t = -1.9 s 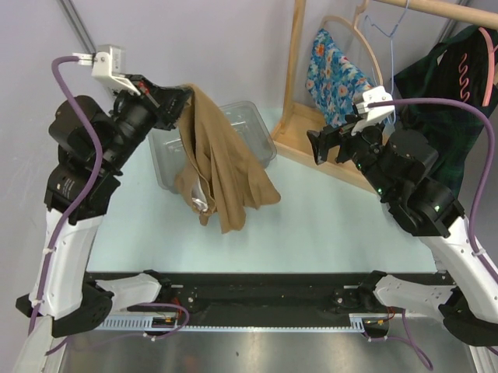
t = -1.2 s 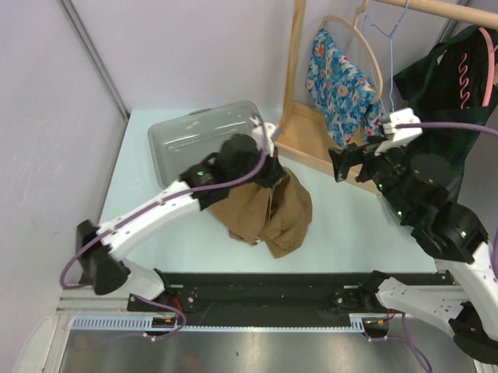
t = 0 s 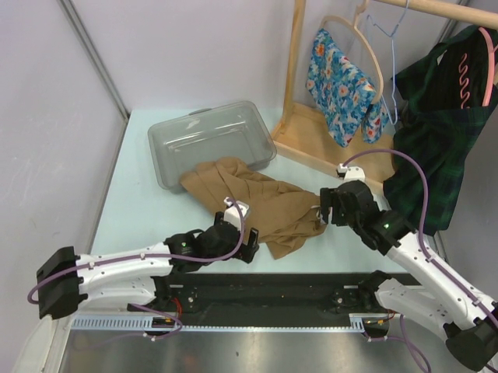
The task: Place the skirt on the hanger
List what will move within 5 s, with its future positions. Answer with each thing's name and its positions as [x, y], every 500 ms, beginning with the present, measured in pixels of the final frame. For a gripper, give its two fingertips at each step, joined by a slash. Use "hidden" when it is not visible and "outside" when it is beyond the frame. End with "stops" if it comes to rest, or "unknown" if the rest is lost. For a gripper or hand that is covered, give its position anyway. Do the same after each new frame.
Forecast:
brown pleated skirt: [257, 204] [257, 204] [257, 204] [257, 204] [260, 202] [288, 188] [274, 191] [275, 189] [285, 202] [282, 207] [283, 208]
robot's left gripper: [235, 234]/[258, 246] [237, 236]/[256, 245] [241, 239]/[251, 243] [246, 231]/[246, 231] [238, 200]/[238, 200] [221, 159]/[221, 159] [219, 136]/[219, 136] [222, 154]/[222, 154] [231, 206]/[231, 206] [248, 223]/[248, 223] [251, 219]/[251, 219]
robot's right gripper: [321, 211]/[346, 209] [323, 206]/[344, 206] [320, 204]/[338, 205] [326, 203]/[330, 203] [332, 189]/[332, 189] [351, 145]/[351, 145] [356, 130]/[356, 130] [349, 137]/[349, 137] [330, 184]/[330, 184] [324, 204]/[324, 204] [323, 181]/[341, 185]

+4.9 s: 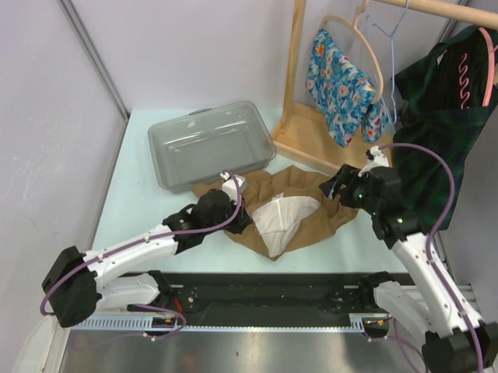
light blue wire hanger: [384, 62] [384, 62] [384, 62] [384, 62] [385, 62] [396, 64] [402, 66] [417, 73] [402, 107] [334, 175] [328, 208]
robot's left gripper: [251, 219]/[251, 219] [252, 219]/[252, 219] [253, 220]/[253, 220] [255, 221]/[255, 221] [255, 222]/[255, 222] [255, 222]/[255, 222] [253, 222]/[253, 222] [251, 221]/[251, 221] [243, 224]/[243, 224] [236, 232]/[236, 232] [241, 214]/[241, 214]
robot's right gripper: [321, 185]/[339, 190] [353, 128]/[375, 127] [409, 51]/[427, 56] [394, 40]/[409, 41] [382, 49]/[401, 50] [390, 50]/[390, 50] [402, 35]/[402, 35] [420, 70]/[420, 70] [396, 97]/[396, 97] [324, 167]/[324, 167] [324, 202]/[324, 202]

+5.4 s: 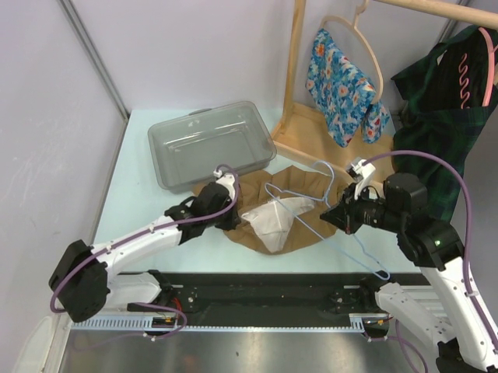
light blue wire hanger: [327, 219] [330, 224] [332, 228] [333, 231] [331, 234] [329, 236] [327, 235] [325, 235] [321, 234] [314, 231] [308, 227]
robot's left gripper: [239, 220]/[239, 220] [231, 198]/[253, 203] [267, 205]/[280, 210] [252, 219]/[264, 223] [246, 221]/[259, 225] [259, 212]/[270, 215] [256, 216]/[264, 219] [263, 216]/[263, 216] [261, 210]/[261, 210] [261, 209]/[261, 209] [258, 204]/[258, 204]
robot's right gripper: [321, 214]/[321, 214] [324, 220]/[324, 220] [330, 225]/[330, 225] [330, 226]/[330, 226] [328, 229]/[328, 229] [324, 232]/[324, 232] [323, 230]/[323, 230] [322, 230]/[322, 230] [315, 231]/[315, 231] [309, 232]/[309, 232] [305, 220]/[305, 220]

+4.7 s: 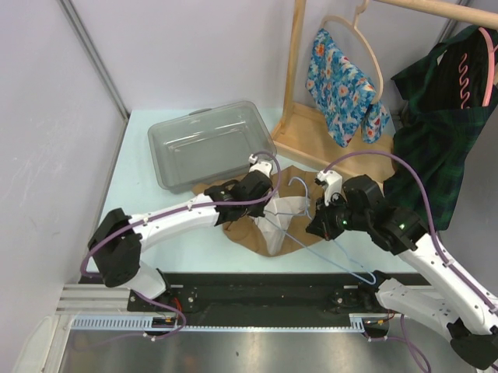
light blue wire hanger: [311, 230] [307, 225] [305, 226] [304, 228] [301, 227] [295, 223] [293, 221] [301, 218] [313, 211] [319, 211] [320, 211]
robot's left gripper: [260, 206]/[260, 206] [256, 206]/[256, 206] [251, 209]/[251, 209] [244, 203]/[244, 203] [247, 204]/[247, 204] [247, 202]/[247, 202] [241, 201]/[244, 201] [239, 199]/[247, 199] [250, 199]/[260, 201] [265, 214]/[274, 217] [263, 212]/[270, 214]
robot's right gripper: [307, 229]/[307, 229] [303, 220]/[303, 220] [305, 222]/[305, 222] [299, 226]/[299, 226] [296, 225]/[296, 225] [288, 221]/[288, 221] [285, 222]/[285, 222] [293, 213]/[293, 213] [306, 208]/[306, 208] [312, 206]/[312, 206] [313, 206]/[313, 206]

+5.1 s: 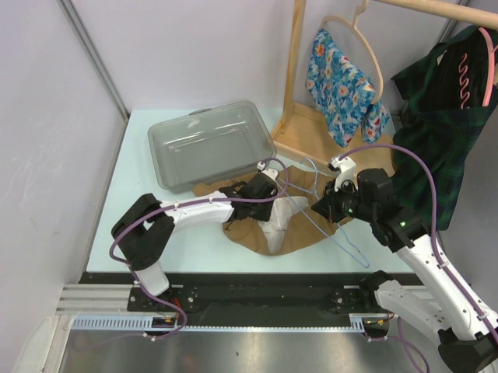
light blue wire hanger: [320, 211] [320, 212] [321, 213] [321, 214] [321, 214] [320, 215] [316, 220] [305, 225] [302, 222] [297, 218] [289, 218]
robot's left gripper: [263, 212]/[270, 215] [263, 211]/[263, 211] [261, 207]/[264, 208] [260, 211]/[266, 214] [264, 211]/[268, 212] [264, 212]/[264, 212] [256, 197]/[256, 197] [249, 200]/[249, 200] [250, 198]/[250, 198] stops
robot's right gripper: [313, 206]/[313, 206] [313, 207]/[313, 207] [313, 209]/[313, 209] [314, 210]/[314, 210] [314, 210]/[314, 210] [315, 210]/[315, 210] [310, 215]/[310, 215] [301, 223]/[301, 223] [298, 225]/[298, 225] [292, 216]/[292, 216] [281, 218]/[281, 218]

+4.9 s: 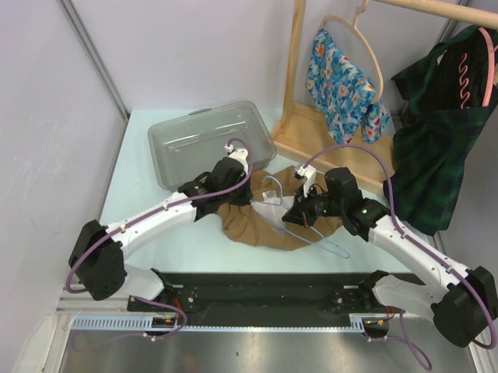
light blue wire hanger: [289, 218] [285, 217] [285, 214] [281, 214] [278, 217] [280, 216] stops
robot's left gripper: [251, 195]/[251, 195] [247, 196]/[247, 196] [232, 198]/[236, 198] [220, 197]/[230, 197] [221, 196]/[234, 196] [226, 195]/[235, 194] [229, 193]/[235, 192] [235, 188]/[239, 187] [233, 193]/[237, 193] [235, 191]/[239, 191] [238, 192]/[239, 192]
robot's right gripper: [282, 218]/[282, 218] [278, 215]/[278, 215] [277, 208]/[277, 208] [272, 214]/[272, 214] [270, 219]/[270, 219] [273, 216]/[273, 216] stops

